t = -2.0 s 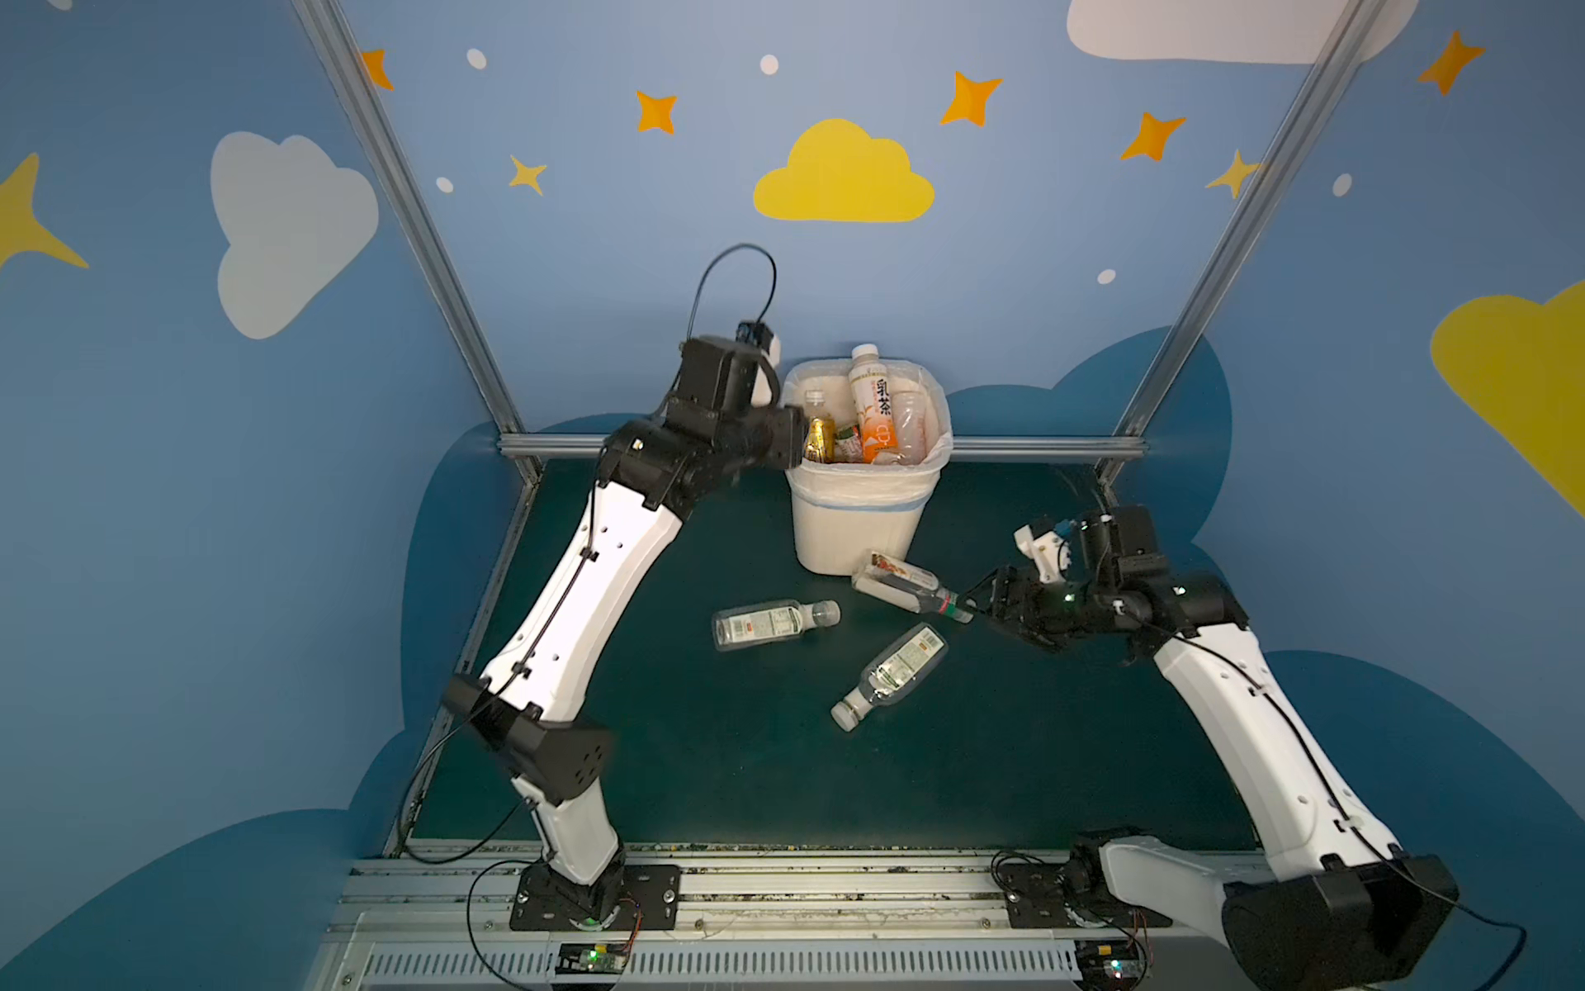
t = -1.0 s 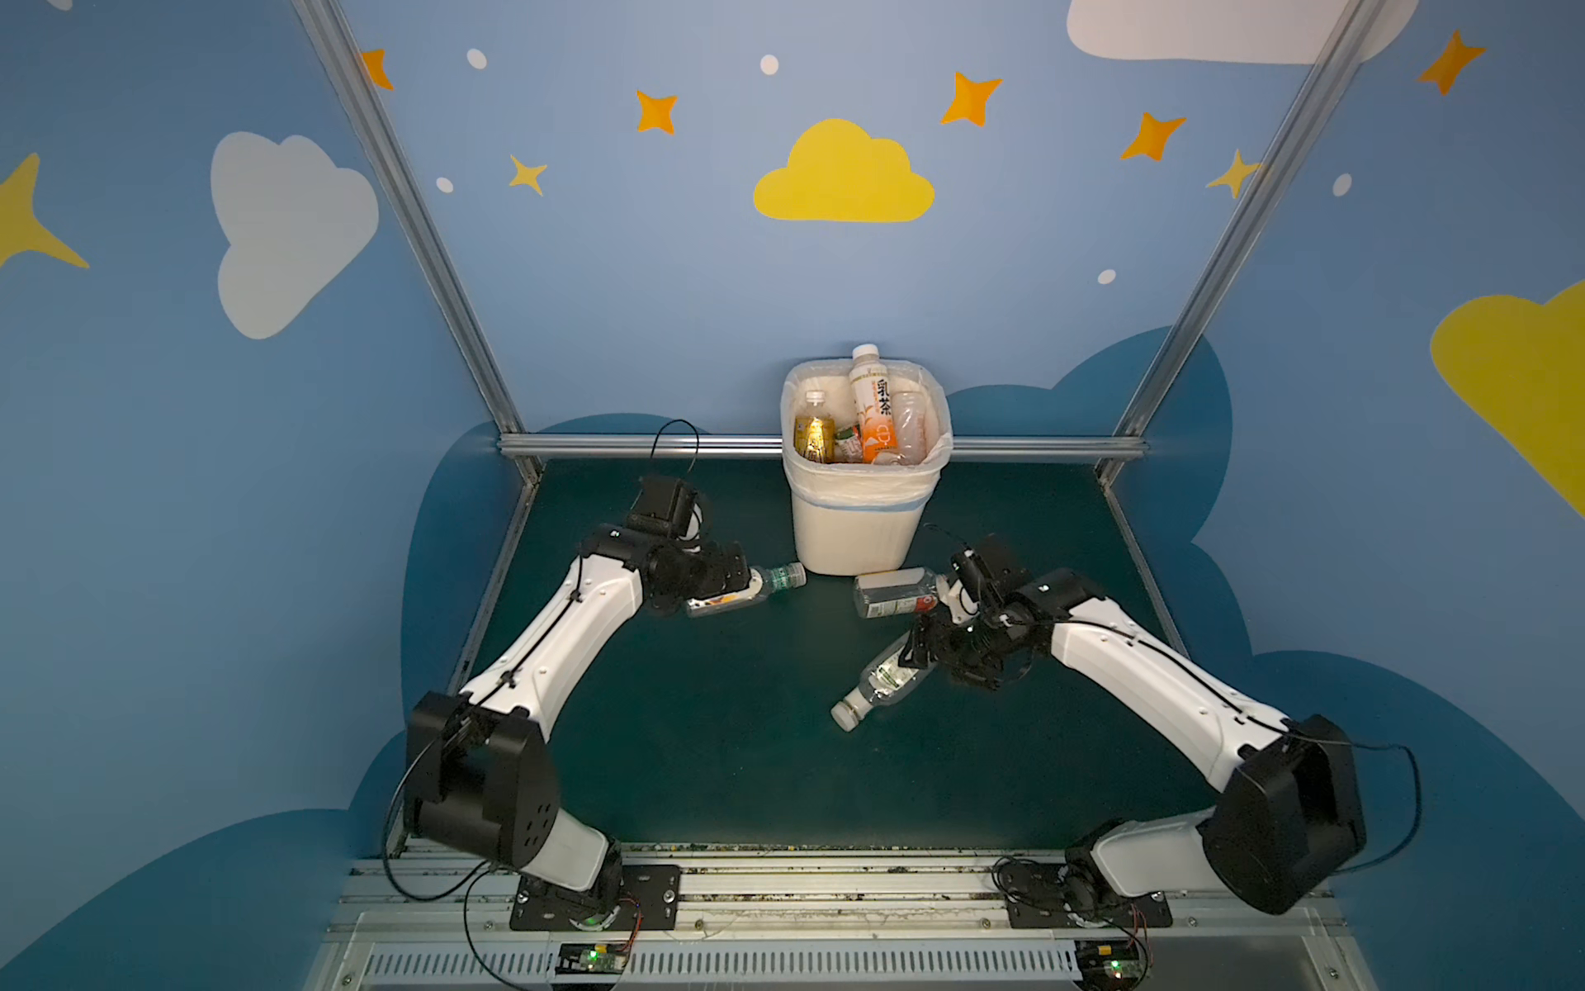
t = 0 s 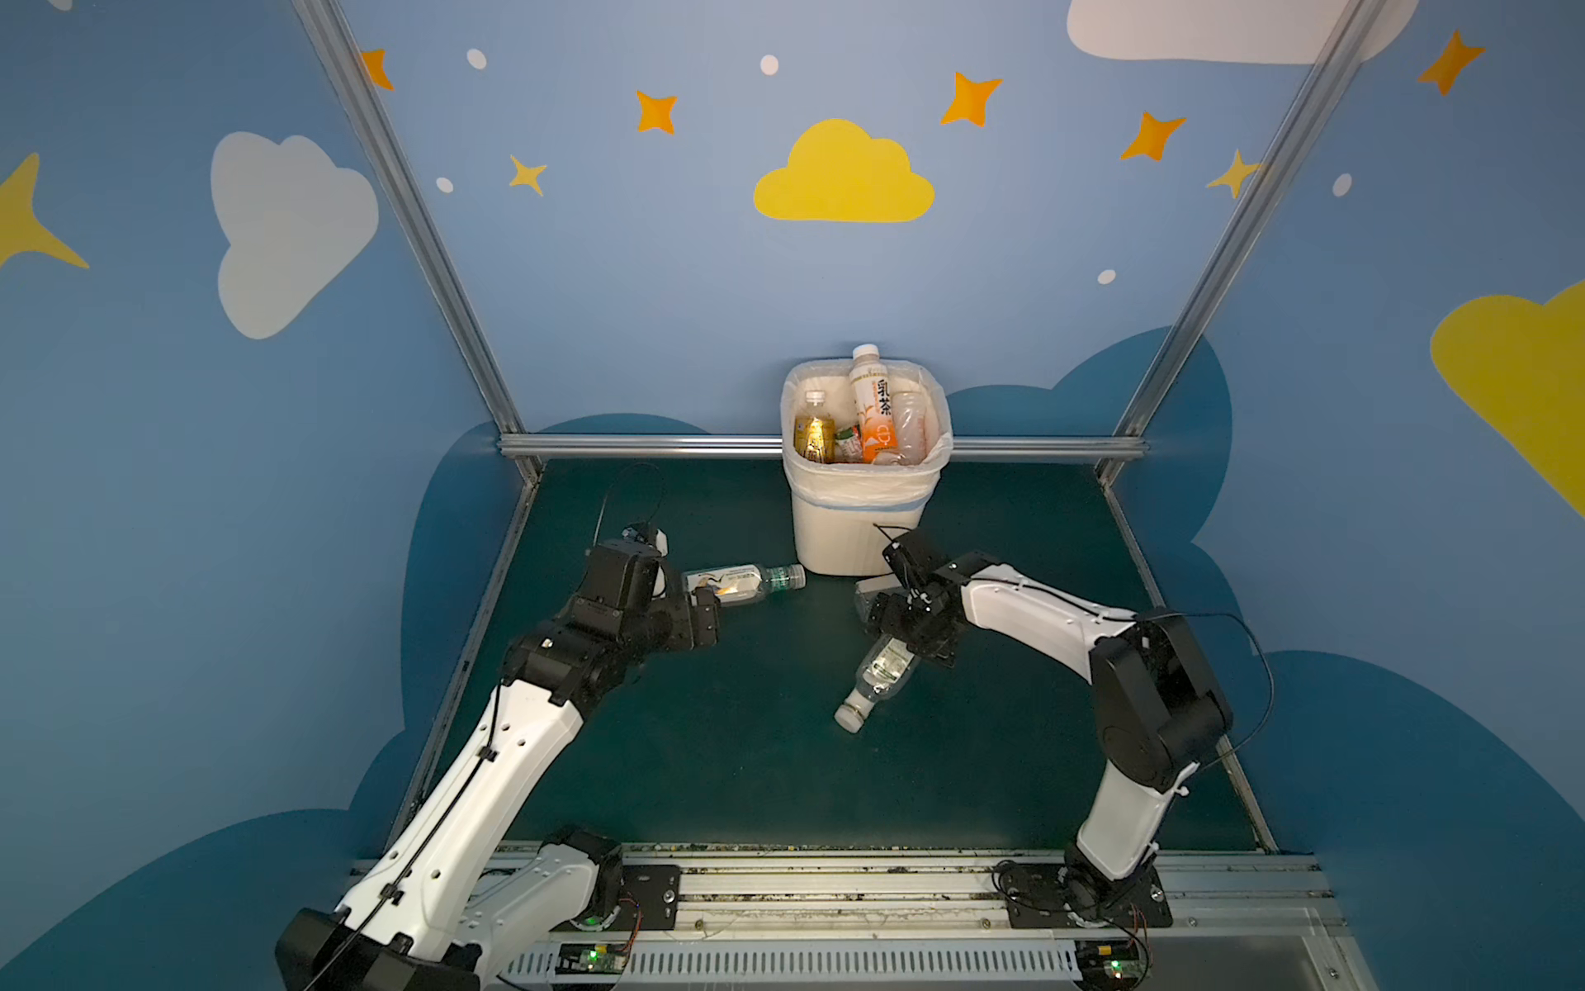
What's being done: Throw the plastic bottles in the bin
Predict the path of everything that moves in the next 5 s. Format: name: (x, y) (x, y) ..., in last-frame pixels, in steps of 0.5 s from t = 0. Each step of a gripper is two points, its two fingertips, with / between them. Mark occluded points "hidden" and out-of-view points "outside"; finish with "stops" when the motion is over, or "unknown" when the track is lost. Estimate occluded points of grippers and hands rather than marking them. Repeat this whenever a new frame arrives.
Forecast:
clear bottle with pale label: (882, 674) (899, 681) (956, 403) (893, 359) (815, 431) stops
robot's left gripper: (650, 607)/(716, 606) (647, 605)/(712, 604) (651, 594)/(716, 592) (645, 581)/(711, 580) (640, 576)/(708, 575) (722, 575)/(784, 592) (794, 589)/(849, 622) (862, 573)/(904, 616) (880, 561)/(916, 605) (865, 565)/(901, 606) (873, 591)/(902, 621)
robot's right gripper: (873, 634)/(924, 655) (892, 644)/(925, 656) (977, 416)/(1012, 426) (837, 321)/(891, 323) (964, 306)/(1026, 315) (995, 477)/(1047, 491) (980, 606)/(1025, 625) (986, 615)/(1031, 636) (997, 614)/(1041, 638) stops

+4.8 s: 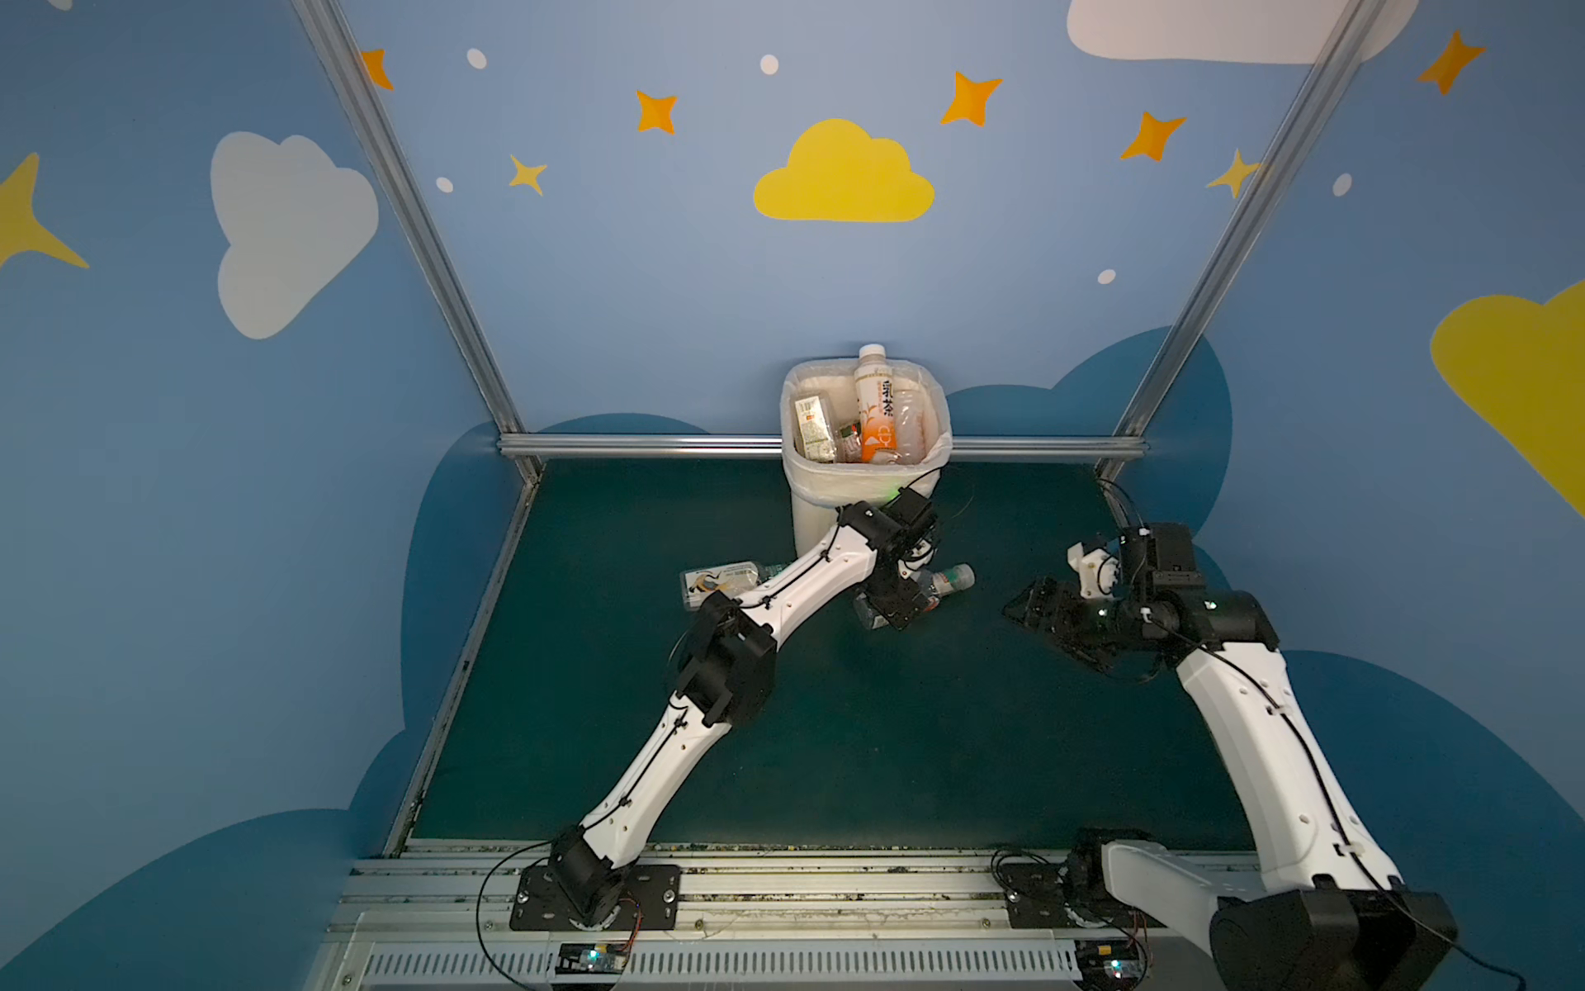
clear bottle with red label: (909, 595) (909, 597) (927, 599) (958, 585) (941, 354) (907, 389) (873, 424) (859, 439) stops
robot's left gripper: (869, 580)/(904, 619) (870, 609)/(894, 632) (868, 608)/(890, 629) (898, 607)/(923, 635) (870, 390)/(925, 429) (820, 389)/(882, 424) (700, 477)/(769, 491) (633, 604)/(697, 585) (609, 609)/(660, 571) (608, 606)/(653, 564) (591, 590)/(633, 547)
robot's right gripper: (1004, 611)/(1047, 637) (1006, 614)/(1047, 641) (1010, 622)/(1050, 649) (1010, 622)/(1050, 650) (1011, 612)/(1049, 640) (1014, 609)/(1052, 638) (977, 601)/(1014, 624) (835, 587)/(872, 580) (734, 595)/(760, 560) (722, 598)/(746, 555) (716, 597)/(738, 554)

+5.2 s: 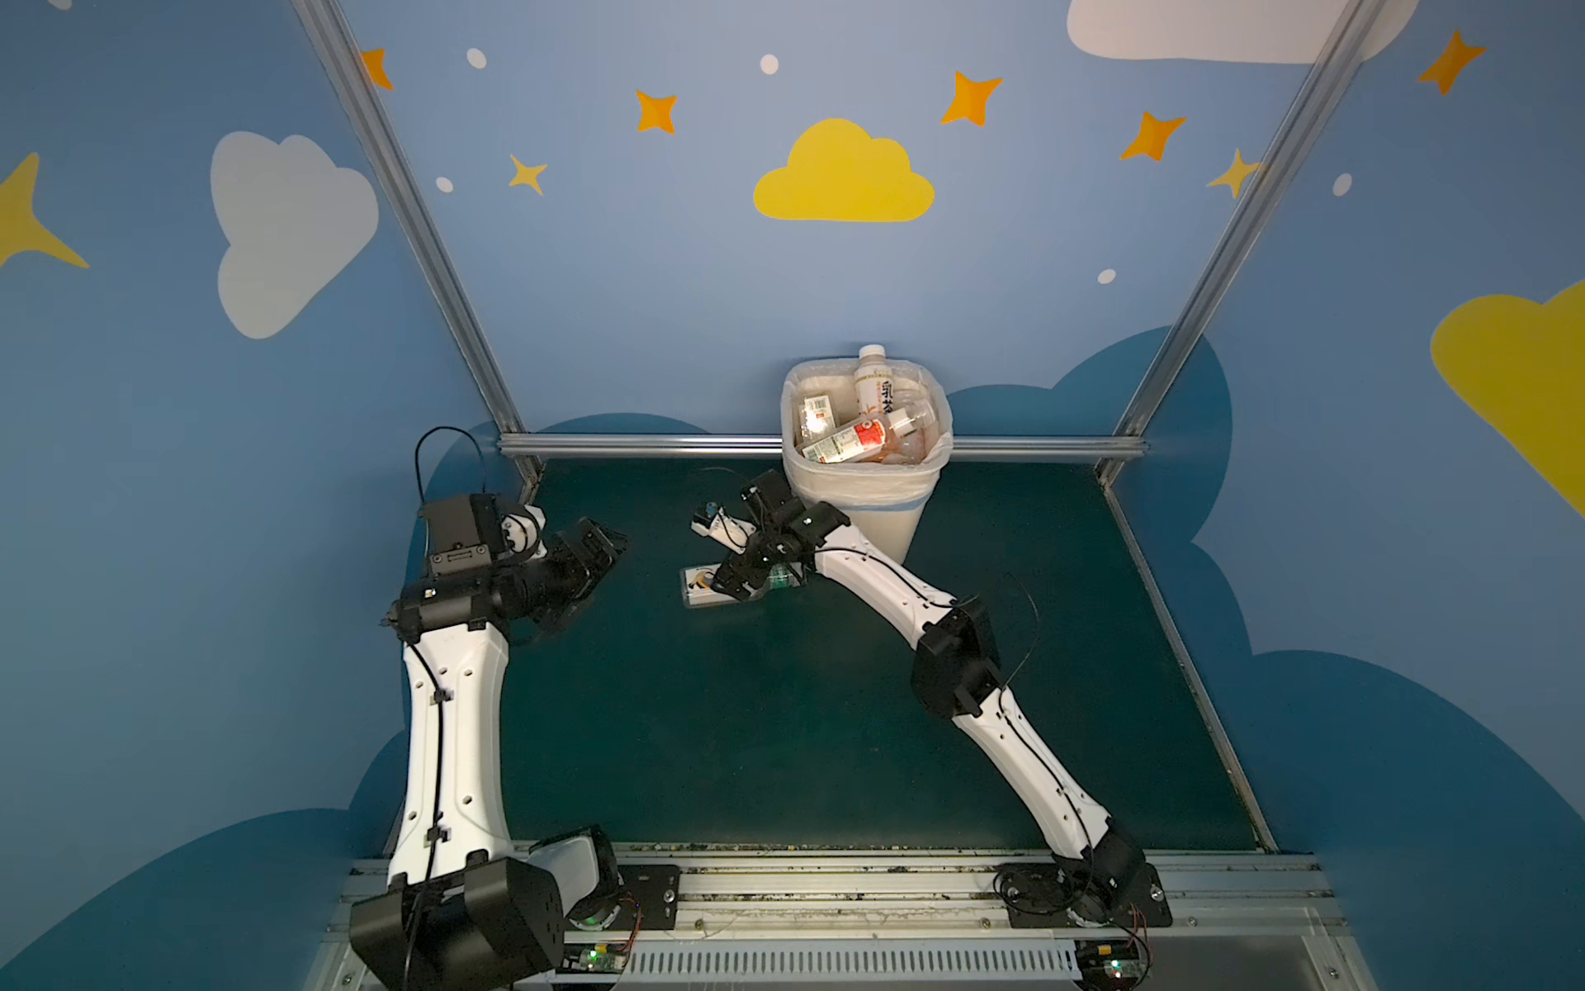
green-necked bottle with picture label: (741, 582) (741, 580) (741, 587) (802, 644) (809, 678) (817, 691) (824, 690) (834, 646) (845, 534) (855, 422) (856, 357)
robot's left gripper: (589, 588)/(630, 544) (576, 582)/(615, 536) (587, 607)/(624, 561) (625, 616)/(664, 578) (634, 622)/(673, 584) (636, 621)/(675, 585) (639, 625)/(677, 588) (638, 621)/(676, 586) (632, 576)/(670, 541) (625, 546)/(664, 512) (637, 526)/(676, 493)
robot's right gripper: (712, 584)/(735, 542) (722, 591)/(744, 554) (737, 601)/(748, 584) (799, 659)/(813, 642) (810, 696)/(836, 667) (784, 679)/(816, 649) (790, 670)/(818, 646) (801, 654)/(822, 638) (850, 365)/(886, 347) (823, 264)/(879, 247) (899, 313)/(963, 304)

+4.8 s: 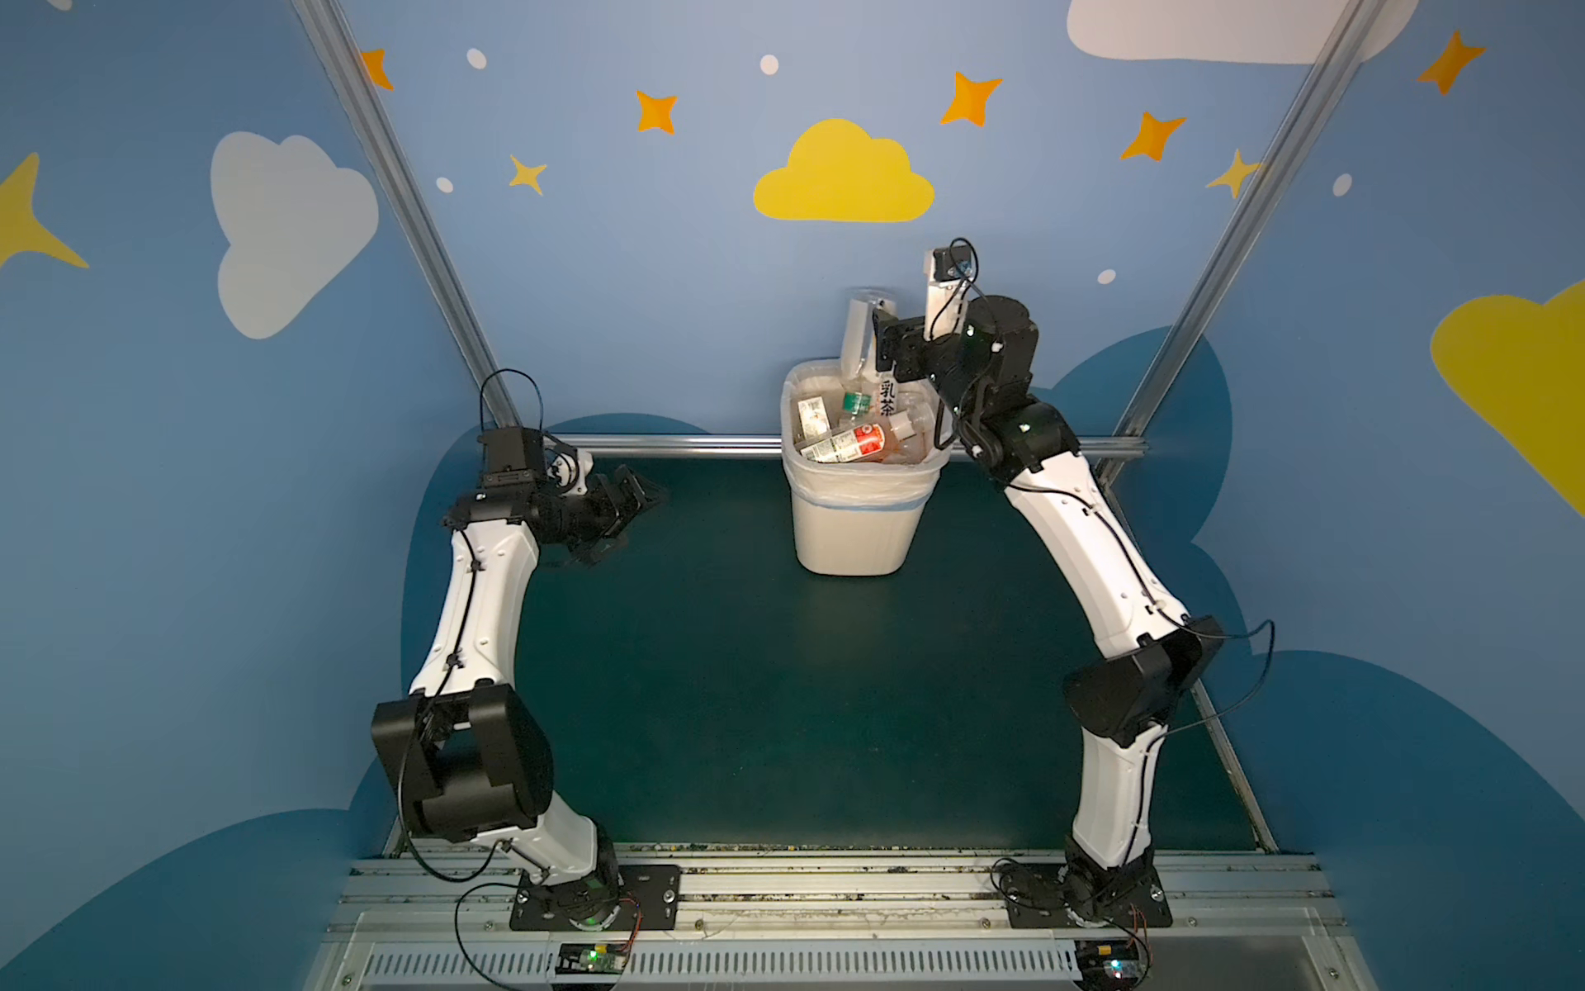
robot's left gripper: (625, 531)/(663, 497) (661, 536)/(701, 505) (646, 556)/(691, 530) (601, 564)/(656, 544) (564, 624)/(624, 600) (560, 667)/(619, 643) (598, 602)/(655, 594) stops
robot's right gripper: (876, 310)/(937, 300) (977, 349)/(1044, 350) (1074, 500)/(1141, 521) (1053, 569)/(1109, 599) (1062, 597)/(1116, 628) (1049, 603)/(1099, 629) (1053, 606)/(1107, 625) (1043, 613)/(1097, 627) (994, 609)/(1046, 608) (1008, 602)/(1061, 605) (1007, 602)/(1061, 605)

